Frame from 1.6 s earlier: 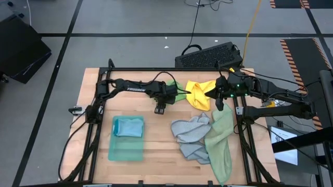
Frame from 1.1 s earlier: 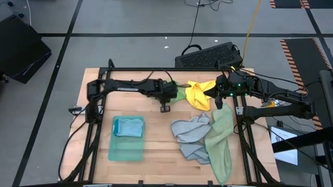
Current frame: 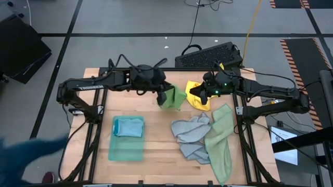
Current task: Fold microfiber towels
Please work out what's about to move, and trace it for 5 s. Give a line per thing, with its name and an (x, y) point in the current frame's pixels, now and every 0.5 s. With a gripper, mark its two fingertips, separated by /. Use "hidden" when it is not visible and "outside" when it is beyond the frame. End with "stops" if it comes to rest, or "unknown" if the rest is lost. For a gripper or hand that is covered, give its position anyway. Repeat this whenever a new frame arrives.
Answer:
green microfiber towel: (173, 98) (172, 98) (171, 98) (170, 99) (169, 98) (169, 85) (169, 66) (169, 94) (167, 101) (164, 101) (161, 102)
robot's left gripper: (174, 87)/(174, 87) (171, 84)/(171, 84) (171, 82)/(171, 82) (171, 82)/(171, 82) (168, 79)/(168, 80) (157, 66)/(157, 66) (152, 56)/(152, 56) (151, 91)/(151, 92) (153, 62)/(154, 63) (144, 91)/(144, 91) (141, 117)/(141, 117)
robot's right gripper: (190, 92)/(191, 90) (178, 102)/(180, 98) (176, 111)/(179, 104) (173, 110)/(175, 105) (174, 107)/(174, 106) (182, 66)/(182, 66) (186, 56)/(186, 56) (187, 91)/(187, 91) (181, 55)/(181, 55) (181, 81)/(181, 81) (183, 111)/(183, 111)

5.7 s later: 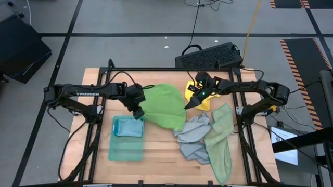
robot's left gripper: (142, 114)/(143, 115) (142, 109)/(145, 113) (151, 81)/(155, 84) (160, 78)/(162, 83) (163, 83)/(164, 87) (161, 86)/(161, 86) (164, 89)/(164, 89) (161, 97)/(161, 97) (161, 100)/(161, 100) (162, 100)/(162, 100) (154, 90)/(156, 95)
robot's right gripper: (184, 108)/(185, 108) (179, 84)/(181, 83) (176, 86)/(179, 87) (183, 90)/(188, 91) (185, 86)/(190, 87) (183, 83)/(188, 84) (179, 81)/(183, 82) (175, 88)/(179, 89) (172, 95)/(176, 96) (173, 93)/(173, 93) (173, 91)/(173, 91)

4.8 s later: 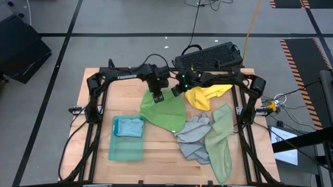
robot's left gripper: (158, 95)/(158, 97) (152, 79)/(154, 86) (156, 87)/(158, 92) (166, 83)/(168, 86) (170, 86)/(170, 86) (172, 93)/(172, 93) (173, 92)/(173, 93) (172, 90)/(172, 91) (167, 85)/(167, 86) stops
robot's right gripper: (174, 91)/(174, 91) (171, 92)/(171, 92) (171, 83)/(171, 83) (172, 84)/(172, 84) (172, 87)/(174, 84) (173, 87)/(174, 84) (171, 90)/(171, 87) (170, 89)/(170, 87) (170, 87)/(170, 87) (170, 84)/(170, 81) (169, 85)/(170, 83)

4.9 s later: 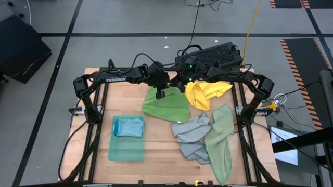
robot's left gripper: (168, 87)/(168, 88) (168, 87)/(169, 88) (159, 85)/(160, 89) (152, 81)/(153, 85) (160, 82)/(158, 89) (160, 84)/(158, 88) (153, 81)/(153, 82) (153, 88)/(154, 89) (148, 87)/(151, 91) (142, 81)/(143, 85) (145, 80)/(145, 86)
robot's right gripper: (169, 85)/(169, 82) (170, 85)/(170, 85) (172, 87)/(172, 87) (173, 93)/(173, 93) (174, 99)/(174, 99) (174, 99)/(174, 99) (174, 97)/(174, 97) (177, 82)/(177, 82) stops

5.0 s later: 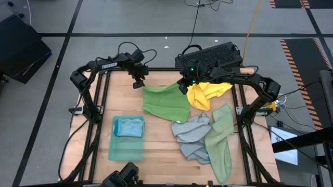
robot's left gripper: (145, 80)/(145, 86) (146, 88)/(145, 92) (145, 92)/(144, 94) (143, 94)/(142, 96) (146, 97)/(144, 100) (145, 97)/(145, 97) (144, 94)/(143, 96) (148, 98)/(145, 103) (147, 99)/(145, 102) stops

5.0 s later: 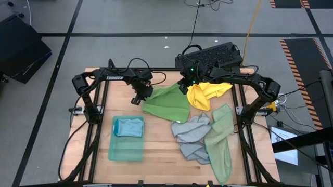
green microfiber towel: (166, 102) (166, 102) (166, 102) (165, 99) (163, 90) (160, 82) (160, 80) (160, 78) (159, 84) stops
robot's left gripper: (146, 98)/(145, 101) (146, 99)/(144, 102) (143, 100)/(143, 100) (140, 90)/(140, 90) (142, 64)/(142, 64) (143, 65)/(143, 65) (137, 73)/(137, 73) (141, 53)/(141, 53) (142, 70)/(142, 70) (141, 76)/(141, 76) (139, 64)/(139, 64)
robot's right gripper: (178, 83)/(178, 83) (178, 83)/(178, 83) (178, 83)/(178, 83) (178, 79)/(178, 79) (179, 61)/(179, 61) (180, 64)/(180, 64) (176, 73)/(176, 73) (182, 61)/(182, 61) (179, 66)/(179, 66) (177, 79)/(177, 79) (178, 76)/(178, 76)

